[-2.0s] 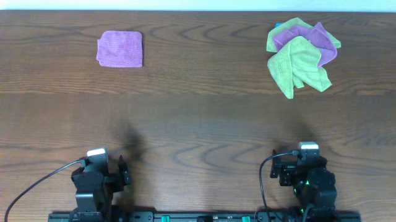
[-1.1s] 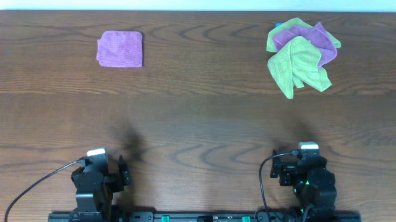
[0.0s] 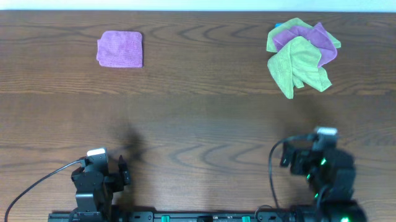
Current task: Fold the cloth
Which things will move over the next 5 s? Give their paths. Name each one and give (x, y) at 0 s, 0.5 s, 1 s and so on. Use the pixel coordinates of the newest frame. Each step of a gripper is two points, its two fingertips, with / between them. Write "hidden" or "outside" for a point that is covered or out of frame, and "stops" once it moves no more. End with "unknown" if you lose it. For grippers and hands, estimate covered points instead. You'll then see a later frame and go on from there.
light green cloth: (298, 65) (298, 65) (298, 65) (298, 65) (298, 66) (298, 66) (301, 67) (288, 85) (241, 100) (187, 114) (184, 117)
crumpled purple cloth: (307, 44) (307, 44) (307, 44) (307, 44) (307, 44) (307, 44) (306, 44) (301, 54) (294, 61) (288, 66) (286, 67)
robot's right gripper: (286, 139)/(320, 142) (299, 63)/(335, 69) (281, 49)/(310, 52) (275, 47)/(301, 49) (274, 49)/(294, 50) (274, 54)/(284, 54) (283, 50)/(283, 50) (286, 62)/(286, 62) (234, 90)/(234, 90) (173, 100)/(173, 100) (169, 92)/(169, 92)

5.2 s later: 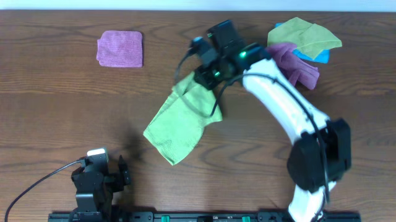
light green cloth: (183, 118) (192, 118) stops
robot's left gripper: (90, 162)/(121, 157) (104, 158)/(134, 157) (123, 148)/(148, 146) (141, 130)/(160, 118) (152, 150)/(162, 128) (158, 164)/(163, 139) (167, 163)/(173, 142) (171, 156)/(177, 137) (173, 151)/(173, 151) stops
robot's right gripper: (197, 79)/(205, 74) (223, 75)/(243, 68) (238, 86)/(255, 82) (241, 88)/(257, 84) (241, 88)/(257, 85) (241, 88)/(257, 84) (241, 88)/(257, 85) (240, 91)/(257, 88) (241, 96)/(257, 93) (233, 117)/(247, 113) (231, 122)/(247, 118)

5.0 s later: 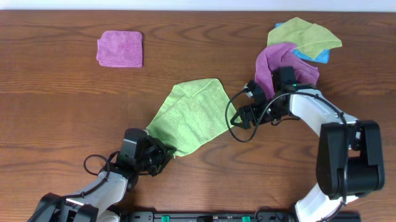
light green cloth: (192, 118) (191, 118) (191, 118) (191, 104) (186, 79) (188, 52) (190, 39) (196, 33) (200, 46) (197, 65) (194, 76)
robot's left gripper: (175, 150)/(176, 150) (176, 150)/(176, 150) (176, 150)/(177, 150) (167, 110)/(167, 110) (163, 57)/(164, 56) (156, 25)/(156, 24) (158, 15)/(158, 15) (159, 11)/(160, 11) (165, 38)/(165, 37) (164, 73)/(164, 73) (164, 92)/(164, 91)
robot's right gripper: (231, 122)/(247, 118) (222, 124)/(237, 119) (227, 123)/(228, 123) (229, 104)/(229, 104) (232, 63)/(232, 63) (229, 33)/(229, 33) (232, 29)/(232, 29) (235, 20)/(235, 20) (238, 42)/(238, 42) (235, 64)/(235, 64) (234, 79)/(234, 79)

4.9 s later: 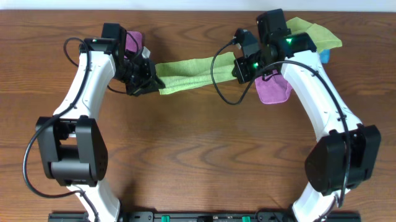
light green cloth: (196, 73) (193, 86) (193, 103) (190, 112) (189, 112) (189, 99) (197, 94) stops
robot's left gripper: (164, 88)/(164, 87) (164, 115)/(164, 115) (166, 140)/(166, 140) (161, 151)/(162, 151) (154, 149)/(155, 148) (151, 114)/(152, 114) (141, 91)/(142, 90) (158, 101)/(167, 95) (167, 117)/(175, 106) (169, 111)/(176, 100) (173, 112)/(180, 102)
robot's right gripper: (234, 74)/(234, 74) (234, 99)/(234, 99) (234, 128)/(234, 128) (231, 142)/(231, 142) (228, 140)/(228, 140) (227, 112)/(227, 112) (235, 92)/(235, 92) stops

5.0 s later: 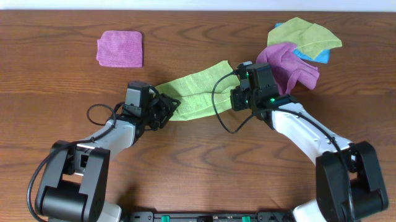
robot's left gripper: (173, 112)/(180, 102) (177, 106)/(179, 103) (176, 103)/(176, 103) (175, 105)/(175, 104) (174, 111)/(175, 109) (174, 112)/(177, 108) (168, 114)/(171, 111) (166, 113)/(169, 109) (169, 112)/(173, 108) stops

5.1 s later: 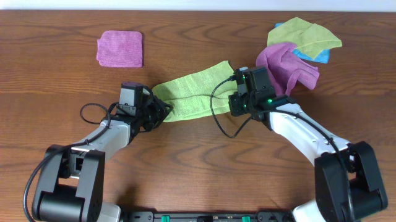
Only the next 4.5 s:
robot's left gripper: (169, 111)/(172, 107) (172, 111)/(175, 107) (174, 107)/(175, 106) (165, 102)/(165, 102) (161, 97)/(161, 97) (158, 92)/(158, 91) (157, 91)/(158, 91) (159, 91)/(159, 91) (157, 88)/(158, 88) (151, 92)/(164, 75)
robot's right gripper: (233, 99)/(233, 99) (233, 99)/(233, 99) (233, 99)/(233, 99) (234, 100)/(234, 100) (229, 83)/(229, 83) (224, 69)/(224, 69) (223, 70)/(223, 70) (222, 69)/(222, 69) (221, 69)/(221, 69) (215, 77)/(235, 68)

